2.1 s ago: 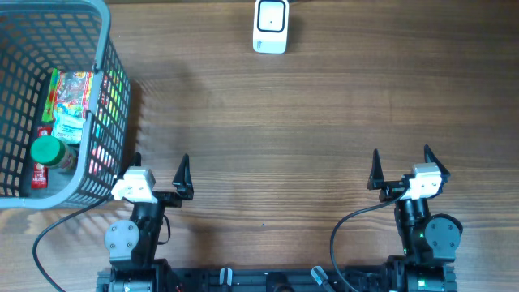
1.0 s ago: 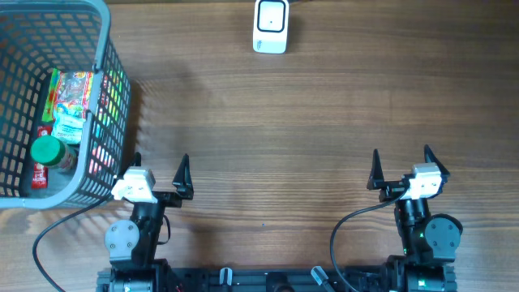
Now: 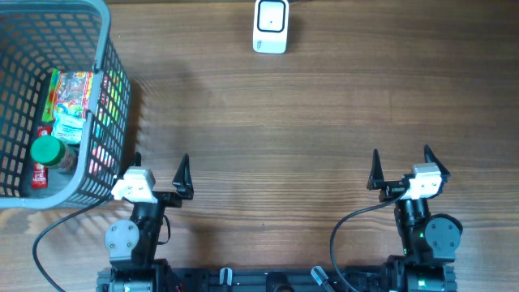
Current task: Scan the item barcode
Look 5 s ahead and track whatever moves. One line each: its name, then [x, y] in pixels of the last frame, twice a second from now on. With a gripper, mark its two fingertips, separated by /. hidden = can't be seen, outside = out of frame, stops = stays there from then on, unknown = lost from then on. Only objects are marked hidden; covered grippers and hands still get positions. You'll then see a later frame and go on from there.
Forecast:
jar with green lid: [54, 154] [54, 154] [54, 154] [54, 154] [54, 154] [54, 154] [54, 154] [55, 155] [56, 156] hidden [278, 125]
robot's left gripper: [141, 153]/[183, 155] [141, 153]/[183, 155] [140, 146]/[183, 151] [134, 71]/[184, 85] outside [2, 166]/[13, 120] [28, 161]/[42, 121] [49, 166]/[61, 137] [6, 122]/[15, 95] [188, 60]/[212, 44] [275, 135]/[288, 116]

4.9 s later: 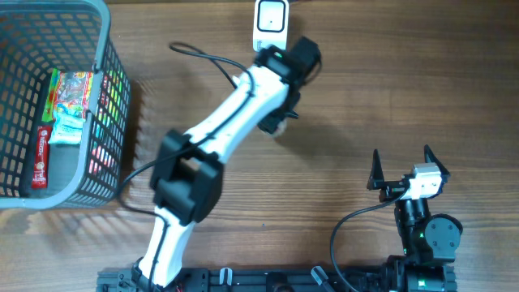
jar with green lid: [275, 122] [289, 136] stops
light teal packet: [69, 129] [69, 129] hidden [69, 129] hidden [102, 141] [180, 148] [240, 156] [228, 164] [219, 170] [219, 170]
robot's left gripper: [264, 123]/[279, 106] [274, 141]/[301, 114] outside [73, 153]/[85, 115] [76, 144]/[81, 129] outside [218, 98]/[219, 97] [240, 149]/[244, 147] [142, 66]/[188, 33] [22, 134]/[34, 85] [87, 178]/[102, 141]

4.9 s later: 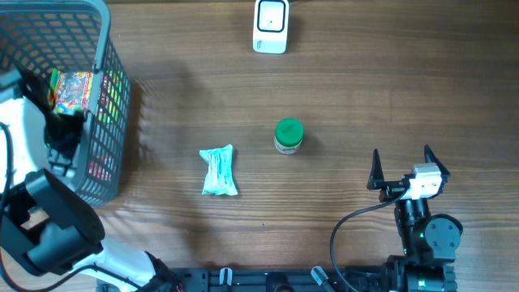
small red and white pack: [97, 165] hidden [36, 99] [242, 29] [334, 135] [331, 143] stops
colourful Haribo candy bag: [81, 97] [81, 97] [81, 97] [81, 97] [81, 97] [81, 97] [81, 97] [81, 97] [82, 97] [84, 101] [84, 109]
robot's left gripper: [78, 170]/[93, 132] [101, 176]/[108, 159] [23, 99]/[29, 80] [246, 31]/[262, 20] [330, 134]/[346, 132] [313, 126]/[349, 118] [201, 66]/[249, 39] [2, 116]/[11, 62] [72, 118]/[81, 83] [82, 106]/[83, 105] [45, 94]/[45, 94]

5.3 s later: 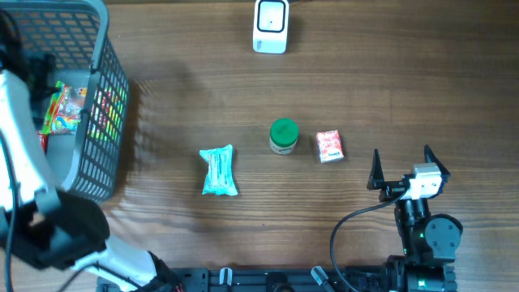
colourful Haribo candy bag: [81, 111] [77, 112] [80, 106] [144, 54] [230, 122] stops
red Nescafe stick sachet: [40, 157] hidden hidden hidden [39, 155] [39, 155] hidden hidden hidden [45, 159] [54, 150]
robot's left gripper: [36, 120]/[48, 77] [81, 137]/[93, 104] [52, 110]/[52, 110] [144, 64]/[144, 63] [224, 122]/[225, 122] [171, 80]/[211, 51] outside/[6, 85] [20, 161]/[50, 127] [46, 158]/[46, 158] [26, 175]/[26, 175] [55, 149]/[55, 148]

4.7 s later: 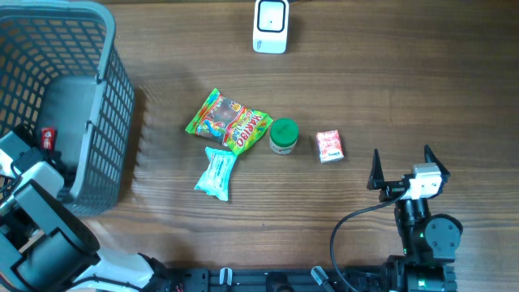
red Nescafe stick sachet: [46, 158] [59, 145] [63, 147] hidden [74, 133] [78, 132] [79, 131] [79, 131] [77, 136] [74, 141] [71, 146]
robot's left gripper: [35, 172]/[35, 172] [47, 151]/[50, 125] [51, 156]/[59, 119] [51, 153]/[66, 131] [39, 123]/[39, 123] [19, 138]/[40, 101] [56, 146]/[73, 113] [53, 149]/[80, 121] [72, 146]/[75, 143] [59, 151]/[80, 129] [69, 143]/[69, 143]

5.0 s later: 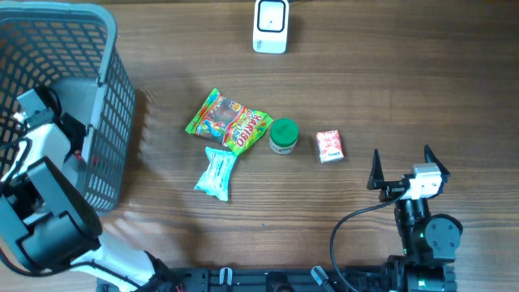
red Nescafe stick sachet: [71, 146] [70, 115] [187, 72] [302, 96] [355, 149] stops
robot's left gripper: [69, 143]/[69, 143] [22, 99]/[22, 99] [134, 33]/[134, 33] [330, 88]/[330, 88] [353, 129]/[368, 129] [341, 107]/[354, 110] outside outside outside/[25, 48] outside/[40, 126] outside/[44, 153]
robot's right gripper: [376, 150]/[423, 146] [376, 150]/[423, 146] [376, 150]/[423, 146] [376, 150]/[423, 146] [376, 150]/[423, 146] [376, 150]/[423, 146] [376, 150]/[423, 146] [375, 150]/[419, 147] [360, 154]/[375, 162] [357, 104]/[391, 130] [282, 108]/[321, 127]

